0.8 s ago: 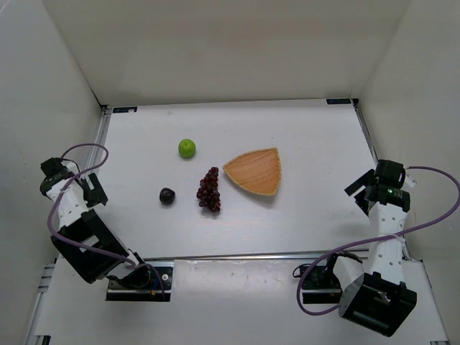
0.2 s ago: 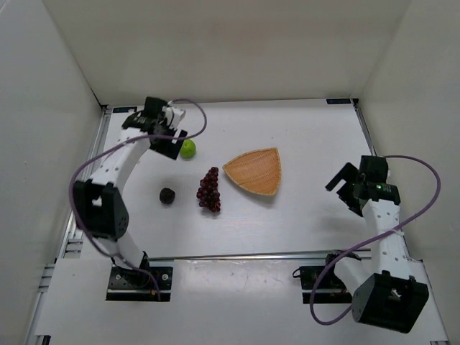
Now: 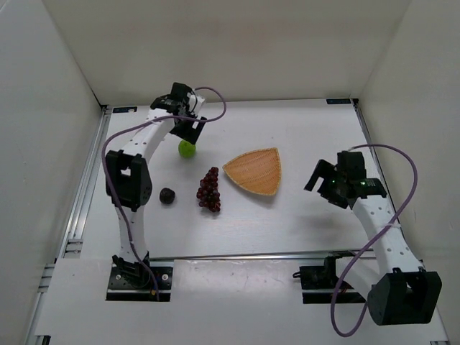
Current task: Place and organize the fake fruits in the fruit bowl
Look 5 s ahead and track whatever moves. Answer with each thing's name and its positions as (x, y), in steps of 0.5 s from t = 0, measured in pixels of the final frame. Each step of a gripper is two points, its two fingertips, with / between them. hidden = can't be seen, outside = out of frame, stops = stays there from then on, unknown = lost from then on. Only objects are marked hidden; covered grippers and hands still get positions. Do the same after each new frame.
green apple: (187, 149) (186, 149) hidden (252, 167) hidden (251, 169) stops
bunch of dark red grapes: (209, 190) (209, 190) (209, 190) (209, 190) (209, 190) (209, 190) (222, 176) (256, 164) (272, 169) (267, 172) (267, 170)
robot's left gripper: (174, 134)/(193, 143) (178, 145)/(193, 153) (188, 141)/(201, 149) (247, 155)/(257, 167) (236, 131)/(253, 148) (131, 144)/(156, 150) (110, 174)/(136, 174) (123, 181)/(147, 183) (133, 187)/(157, 191) (145, 195)/(166, 201) (157, 193)/(169, 197)
robot's right gripper: (306, 187)/(328, 199) (282, 181)/(307, 187) (274, 181)/(299, 186) (291, 176)/(316, 187) (254, 186)/(280, 181) (197, 198)/(218, 186) (205, 195)/(208, 194) (264, 151)/(268, 151) (272, 166)/(275, 166) (258, 168)/(278, 170) (263, 155)/(285, 159)

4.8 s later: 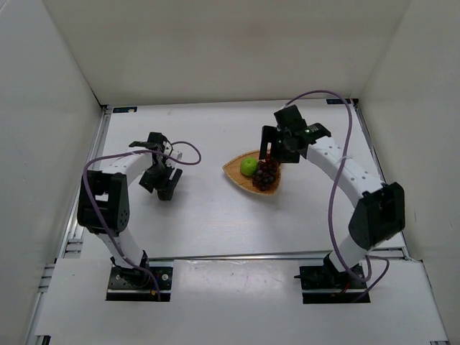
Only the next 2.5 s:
dark plum: (165, 193) hidden hidden hidden (234, 163) (234, 163)
robot's left gripper: (153, 192)/(170, 198) (167, 182)/(179, 189) (226, 156)/(236, 165) (226, 164)/(240, 178) (203, 137)/(222, 153) (105, 188)/(132, 190)
robot's right gripper: (260, 157)/(282, 160) (275, 156)/(297, 161) (296, 163)/(318, 171) (303, 163)/(325, 173) (299, 167)/(323, 177) (300, 178)/(324, 189)

